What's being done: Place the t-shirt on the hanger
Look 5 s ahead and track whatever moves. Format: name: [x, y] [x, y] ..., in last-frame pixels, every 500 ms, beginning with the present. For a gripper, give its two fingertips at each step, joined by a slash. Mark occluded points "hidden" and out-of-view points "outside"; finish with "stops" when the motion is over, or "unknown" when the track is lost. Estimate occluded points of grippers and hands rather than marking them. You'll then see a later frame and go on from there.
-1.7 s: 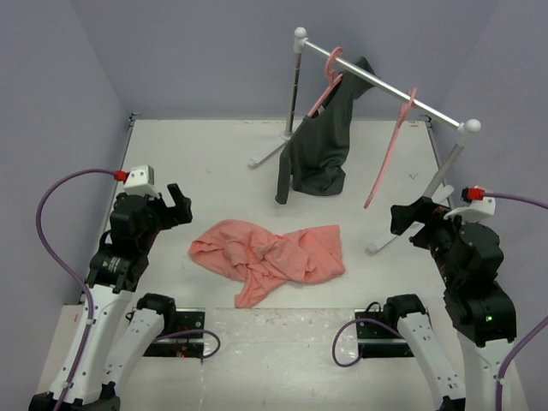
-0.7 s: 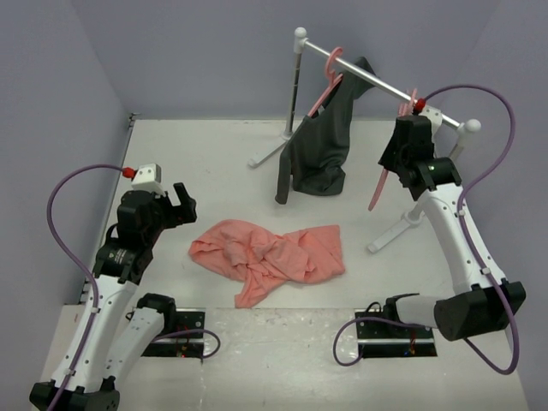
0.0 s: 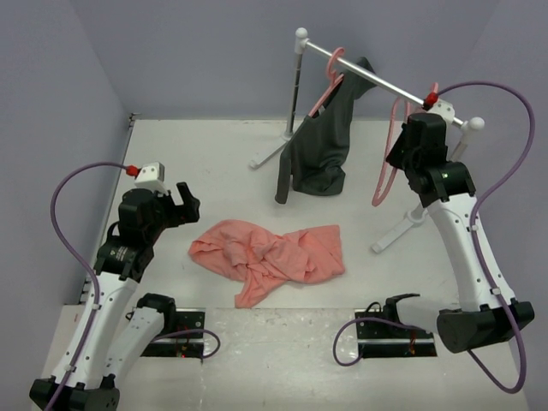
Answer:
pink t-shirt: [268, 258] [270, 258] [273, 257] [279, 255] [284, 254] [289, 254] [293, 255] [293, 255] [292, 254] [282, 244] [276, 244]
pink plastic hanger: [398, 141] [381, 177] [368, 201] [362, 203] [359, 203] [360, 199] [360, 196] [352, 198] [342, 200] [317, 200] [312, 208]
robot's left gripper: [166, 205]/[198, 201] [212, 221]/[240, 221] [229, 254]/[245, 254] [243, 244]/[244, 244] [273, 228]/[274, 228] [271, 214]/[300, 226] [207, 230]/[229, 222] [232, 223]/[246, 218] [248, 228]/[248, 228] [242, 174]/[242, 174] [243, 168]/[244, 168]
robot's right gripper: [397, 150]/[398, 151] [385, 194]/[386, 195] [375, 216]/[375, 216] [368, 217]/[369, 217] [367, 215]/[368, 215] [380, 209]/[381, 210] [364, 207]/[365, 207] [357, 209]/[357, 209] [355, 211]/[356, 211] [336, 211]/[337, 211] [337, 220]/[337, 219]

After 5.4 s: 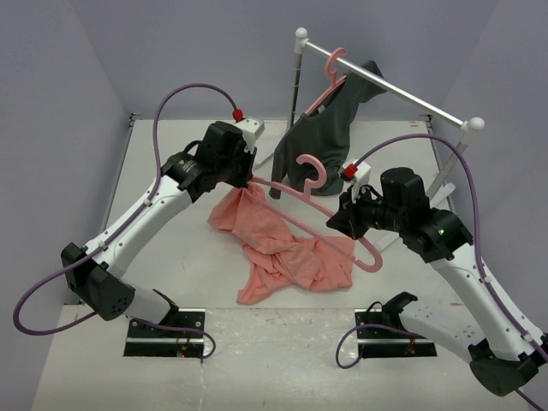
pink t-shirt: [276, 246] [238, 230] [238, 231] [238, 236] [240, 241] [241, 245] [241, 247] [240, 232] [245, 210] [252, 207] [246, 210]
pink plastic hanger: [307, 212] [289, 218] [294, 224] [299, 231] [290, 228] [288, 229] [283, 226] [286, 202] [297, 188] [303, 189] [298, 197]
robot's left gripper: [251, 176]/[251, 176] [231, 165]/[232, 165] [229, 166]/[230, 167] [241, 179]/[241, 180] [247, 191]/[247, 192] [242, 198]/[242, 199] [289, 201]/[289, 202] [250, 134]/[280, 161] [225, 179]/[255, 201] [248, 187]/[254, 190] [217, 150]/[217, 150]
robot's right gripper: [328, 223]/[329, 222] [308, 236]/[308, 236] [313, 227]/[314, 226] [317, 246]/[317, 245] [306, 238]/[306, 237] [316, 233]/[316, 232] [308, 240]/[308, 238] [310, 211]/[310, 210] [319, 200]/[319, 199] [322, 202]/[322, 202] [318, 224]/[318, 223]

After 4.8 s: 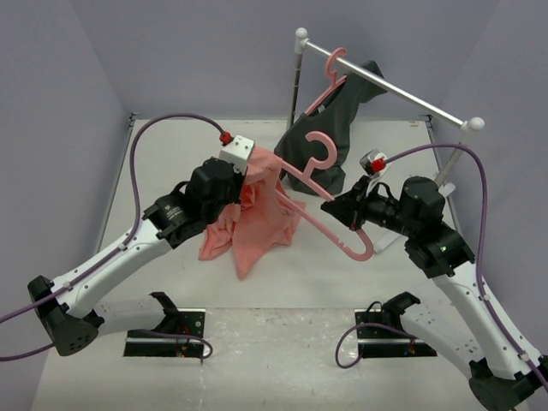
pink t-shirt: [251, 210] [241, 210] [239, 212] [234, 214] [236, 223] [238, 233] [236, 237] stops
pink plastic hanger: [304, 191] [292, 203] [283, 204] [278, 200] [285, 206] [292, 218] [286, 222] [274, 224] [257, 210] [244, 197] [242, 192]
robot's left gripper: [237, 175]/[237, 175] [210, 141]/[210, 142] [222, 164]/[223, 164] [184, 141]/[220, 170] [216, 144]/[231, 175] [242, 188]/[246, 216] [247, 218]/[247, 220] [250, 224]/[250, 228] [254, 214]/[254, 216] [234, 196]/[235, 198] [234, 194]/[235, 195]
robot's right gripper: [322, 205]/[323, 204] [312, 231]/[312, 231] [304, 220]/[304, 219] [297, 217]/[297, 216] [304, 217]/[305, 216] [317, 224]/[317, 223] [315, 225]/[315, 224] [300, 229]/[300, 228] [292, 218]/[292, 215] [320, 210]/[339, 189] [282, 223]/[298, 222]

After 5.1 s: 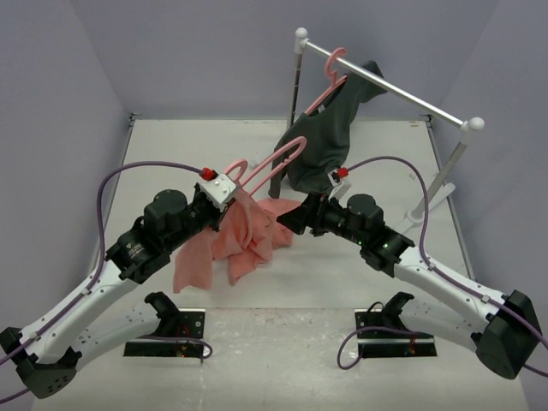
pink t-shirt: [235, 237] [233, 238] [233, 238] [234, 238] [234, 239] [238, 237] [252, 232] [266, 227] [268, 225] [284, 234] [286, 237]
pink plastic hanger: [242, 192] [249, 203] [250, 204] [252, 205] [250, 205] [253, 206] [263, 206] [272, 206] [277, 197] [283, 218] [287, 223]
robot's left gripper: [235, 195]/[236, 196] [240, 204]/[241, 205] [240, 205]/[241, 206] [242, 206]/[243, 207] [241, 205]/[242, 207] [236, 206]/[237, 208] [240, 220]/[240, 222] [263, 216]/[264, 218] [270, 204]/[271, 205] [278, 223]/[278, 224] [279, 228]/[279, 229]
robot's right gripper: [279, 218]/[295, 218] [265, 218]/[281, 220] [266, 236]/[280, 238] [274, 228]/[287, 228] [265, 253]/[276, 252] [292, 221]/[292, 221] [350, 168]/[350, 168] [318, 172]/[319, 172] [301, 188]/[322, 184] [290, 203]/[299, 184] [275, 191]/[275, 190]

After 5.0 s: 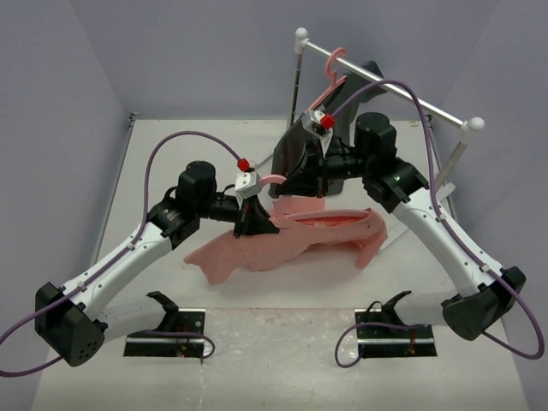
pink t-shirt: [286, 237] [302, 238] [334, 246] [338, 244] [307, 238] [301, 234] [296, 229] [298, 234] [293, 242] [290, 245] [285, 245]
pink plastic hanger: [287, 223] [299, 218] [329, 221] [334, 219] [323, 217] [318, 213] [314, 210] [314, 213] [299, 223] [293, 226] [286, 221]
robot's left gripper: [279, 228]/[279, 229] [240, 182]/[260, 211] [215, 199]/[239, 219] [234, 211]/[234, 211] [208, 184]/[208, 184] [202, 179]/[203, 179] [182, 171]/[182, 171] [197, 147]/[222, 156] [300, 189]/[299, 212] [313, 211]/[313, 213] [314, 208]/[314, 209]
robot's right gripper: [275, 191]/[275, 190] [303, 180]/[303, 179] [338, 184]/[338, 183] [346, 179]/[347, 178] [356, 197]/[357, 196] [345, 199]/[345, 199] [344, 205]/[344, 205] [343, 199]/[343, 198] [321, 207]/[321, 206] [314, 206]/[314, 205] [314, 213]/[325, 182]

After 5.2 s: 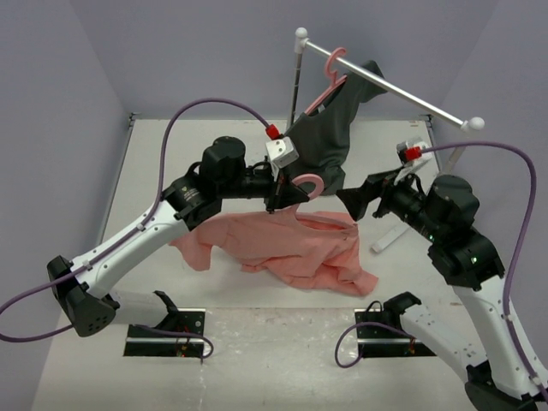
pink t-shirt: [283, 245] [285, 235] [284, 234] [287, 231] [281, 224] [275, 231] [277, 236] [281, 242] [295, 240] [321, 239] [324, 238]
pink plastic hanger: [283, 218] [279, 206] [279, 207] [282, 206] [276, 204] [274, 204] [282, 211] [286, 223] [298, 217] [320, 214] [326, 214]
robot's left gripper: [308, 197]/[309, 198] [294, 177]/[295, 178] [295, 178]/[296, 179] [297, 176]/[297, 177] [298, 177]/[298, 178] [289, 173]/[290, 174] [299, 188]/[299, 189] [301, 203]/[301, 204] [229, 171]/[254, 199] [204, 201]/[227, 213] [214, 196]/[214, 197]
robot's right gripper: [338, 190]/[367, 176] [338, 210]/[355, 215] [337, 198]/[350, 203] [347, 195]/[347, 195] [315, 174]/[316, 174] [321, 193]/[332, 190] [296, 198]/[308, 179] [298, 193]/[298, 192] [316, 185]/[316, 184] [349, 180]/[350, 179] [358, 173]/[358, 172]

